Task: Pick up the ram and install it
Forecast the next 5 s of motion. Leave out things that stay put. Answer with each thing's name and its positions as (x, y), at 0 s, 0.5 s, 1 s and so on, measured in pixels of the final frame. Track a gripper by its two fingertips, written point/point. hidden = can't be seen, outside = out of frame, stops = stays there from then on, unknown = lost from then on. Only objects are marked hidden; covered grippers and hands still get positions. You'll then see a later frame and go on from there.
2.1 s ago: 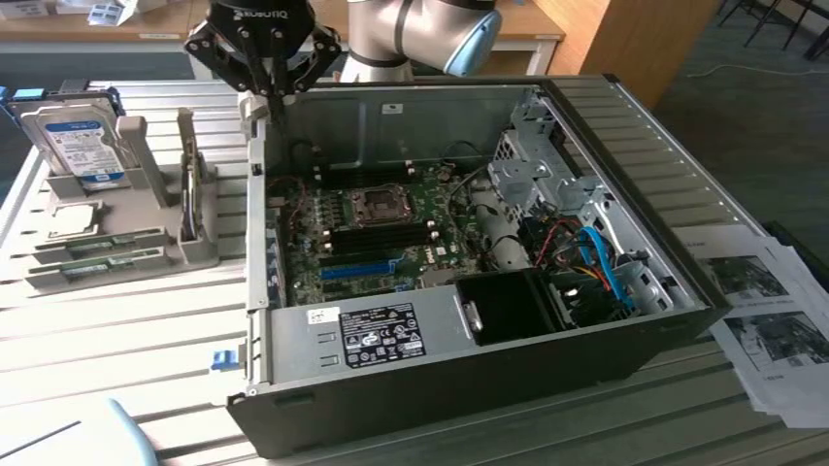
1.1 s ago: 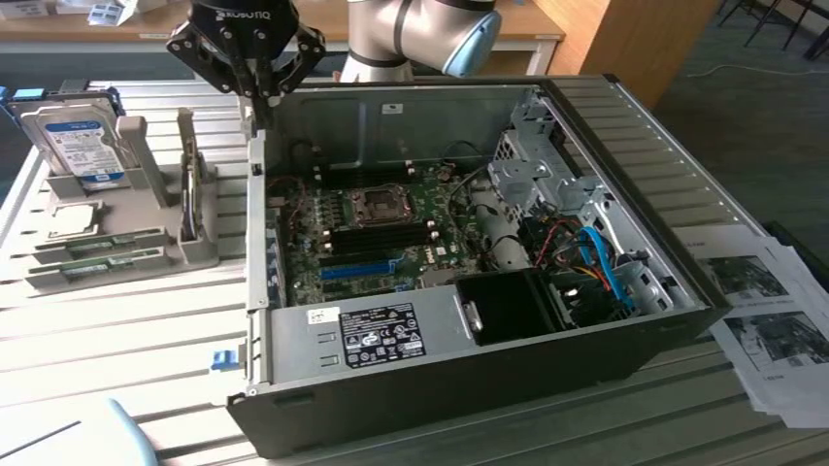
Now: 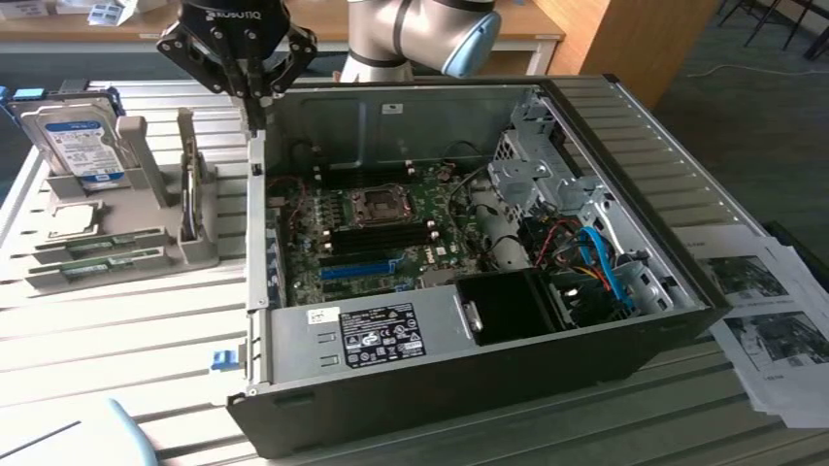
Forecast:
black robot gripper: (253, 129)/(262, 129) (240, 130)/(249, 130) (227, 131)/(236, 131) (214, 131)/(223, 131) (201, 132)/(210, 132) (188, 133)/(196, 133) (176, 134)/(184, 134) (164, 135)/(173, 135) (152, 136)/(161, 136) (139, 136)/(148, 136) (126, 137)/(135, 137)

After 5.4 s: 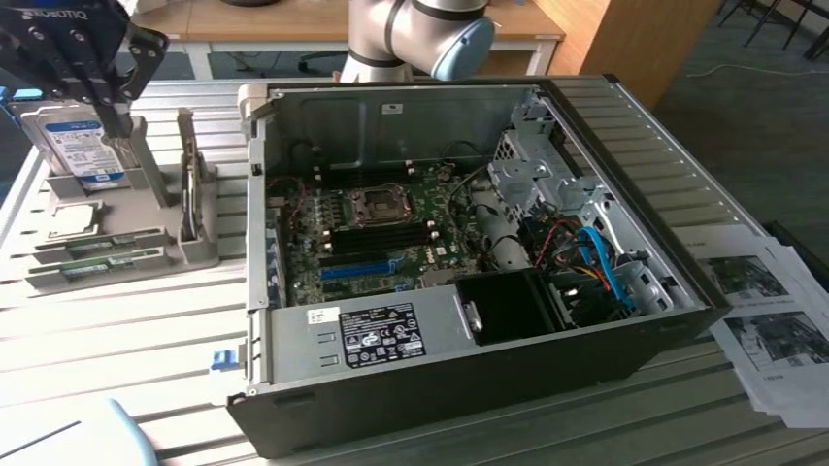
black robot gripper: (115, 137)/(124, 137) (102, 138)/(111, 138) (89, 139)/(98, 139) (75, 140)/(85, 140) (66, 141)/(76, 141) (61, 141)/(70, 141) (61, 141)/(70, 141) (61, 140)/(70, 140) (61, 138)/(70, 138) (61, 133)/(70, 133) (62, 129)/(71, 129)

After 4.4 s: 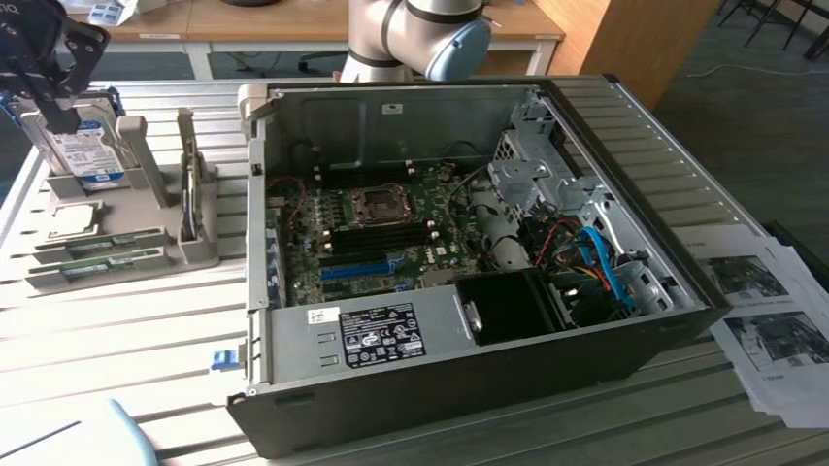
black robot gripper: (61, 133)/(70, 133) (62, 130)/(71, 130) (61, 128)/(70, 128) (60, 127)/(69, 127) (46, 129)/(55, 129) (31, 130)/(40, 130) (18, 131)/(27, 131) (16, 132)/(25, 132) (17, 129)/(26, 129) (19, 125)/(28, 125) (21, 123)/(30, 123)

